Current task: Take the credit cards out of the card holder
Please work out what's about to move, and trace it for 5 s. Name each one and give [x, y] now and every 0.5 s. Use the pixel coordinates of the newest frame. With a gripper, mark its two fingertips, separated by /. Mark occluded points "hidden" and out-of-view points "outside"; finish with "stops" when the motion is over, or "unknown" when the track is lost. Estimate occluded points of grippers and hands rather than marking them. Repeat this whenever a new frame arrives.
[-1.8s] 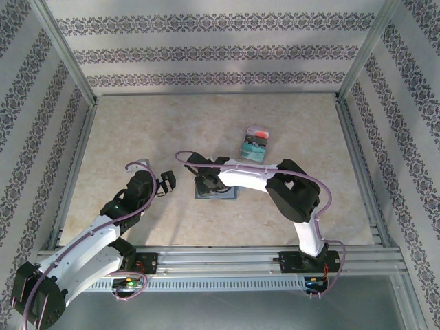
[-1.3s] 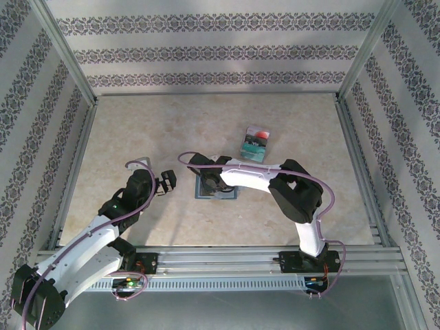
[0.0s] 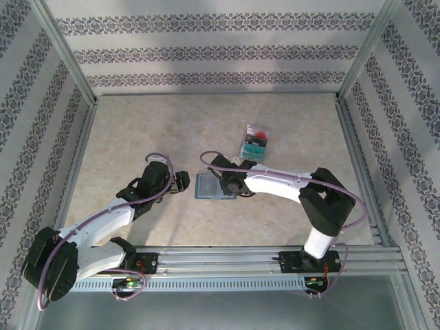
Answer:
black credit card: [206, 186] [206, 186] [206, 186] [206, 186] [208, 186] [210, 187] [213, 188] stops
robot's left gripper: [167, 179]/[185, 176] [154, 177]/[176, 170] [153, 179]/[174, 172] [154, 179]/[175, 172] [160, 180]/[180, 175] [185, 182]/[197, 182] [198, 185]/[206, 185] [200, 186]/[208, 186] [205, 187]/[208, 187] stops
robot's right gripper: [230, 186]/[239, 185] [203, 187]/[216, 184] [201, 190]/[215, 187] [204, 189]/[213, 187] [217, 188]/[227, 186] [227, 189]/[237, 187] [237, 185]/[246, 185] [240, 177]/[249, 177] [220, 184]/[226, 184] [219, 184]/[224, 185] [219, 187]/[224, 188]

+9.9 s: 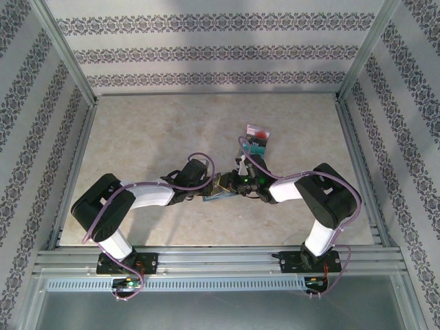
black credit card: [216, 184] [217, 185] [220, 185] [224, 179] [236, 157] [247, 140] [251, 141] [254, 142] stops
robot's left gripper: [209, 185]/[211, 186] [206, 185]/[209, 185] [202, 184]/[205, 184] [198, 181]/[205, 181] [185, 172]/[208, 173] [175, 175]/[198, 176] [171, 174]/[194, 174] stops
robot's right gripper: [218, 183]/[219, 184] [221, 184]/[221, 185] [224, 186]/[224, 186] [227, 179]/[228, 180] [239, 157]/[239, 157] [249, 141]/[249, 141] [254, 137]/[254, 137] [256, 137]/[256, 137] [257, 138]/[257, 138] [256, 138]/[257, 137] [255, 138]/[258, 134]

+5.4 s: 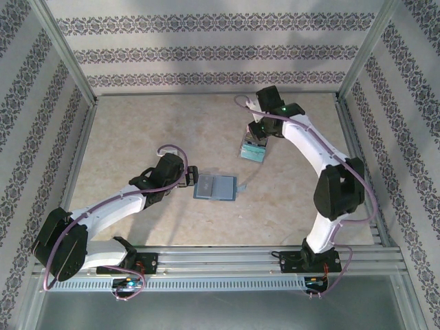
robot's left gripper: [169, 172]/[192, 171] [154, 179]/[177, 173] [143, 182]/[165, 172] [142, 184]/[163, 173] [143, 184]/[164, 174] [143, 185]/[164, 174] [143, 184]/[164, 174] [151, 182]/[173, 175] [163, 181]/[182, 177] [185, 184]/[197, 184] [198, 185]/[203, 185]
robot's right gripper: [255, 132]/[260, 130] [231, 173]/[244, 170] [204, 185]/[217, 182] [198, 187]/[214, 182] [198, 189]/[213, 185] [203, 188]/[210, 186] [213, 190]/[220, 188] [225, 189]/[232, 187] [232, 186]/[239, 184] [242, 182]/[248, 181] [229, 179]/[233, 179]

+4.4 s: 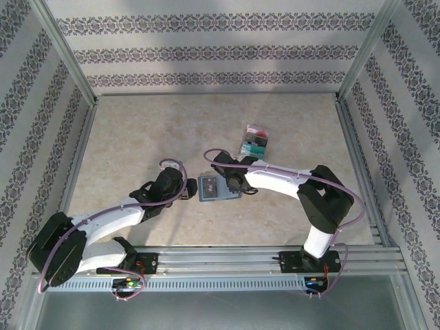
robot's left gripper: [180, 184]/[194, 183] [196, 186]/[202, 186] [203, 188]/[206, 188] stops
robot's right gripper: [240, 184]/[246, 183] [232, 179]/[237, 178] [222, 182]/[225, 183] [219, 184]/[224, 185] [217, 186]/[221, 186] [216, 186]/[220, 187] [216, 185]/[218, 186] [215, 184]/[217, 185] [216, 185]/[218, 187] [216, 185]/[219, 187] [215, 189]/[219, 190]

